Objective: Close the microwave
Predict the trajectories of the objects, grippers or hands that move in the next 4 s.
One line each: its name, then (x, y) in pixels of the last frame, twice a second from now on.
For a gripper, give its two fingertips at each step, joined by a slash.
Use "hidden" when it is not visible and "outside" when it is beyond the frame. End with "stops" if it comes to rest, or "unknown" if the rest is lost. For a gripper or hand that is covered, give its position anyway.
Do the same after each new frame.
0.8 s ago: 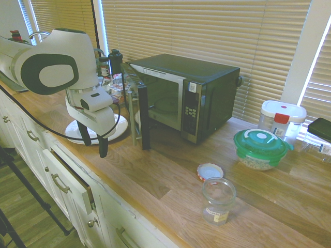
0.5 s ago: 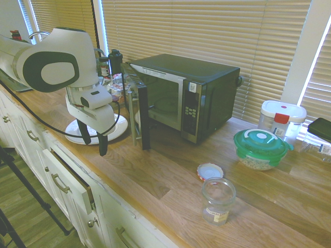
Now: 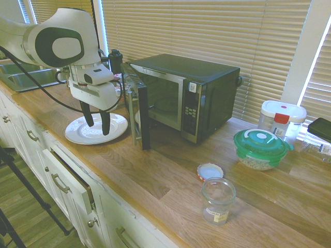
microwave door: (134, 103) (134, 103) (136, 103) (145, 101) (150, 99) stops
robot gripper: (91, 126)/(105, 135) (98, 112)/(113, 119) (115, 100)/(131, 106) (135, 96)/(150, 103) (144, 90)/(160, 97) (147, 86)/(163, 94) (142, 88)/(159, 98) (131, 94)/(148, 103) (113, 112)/(130, 123)

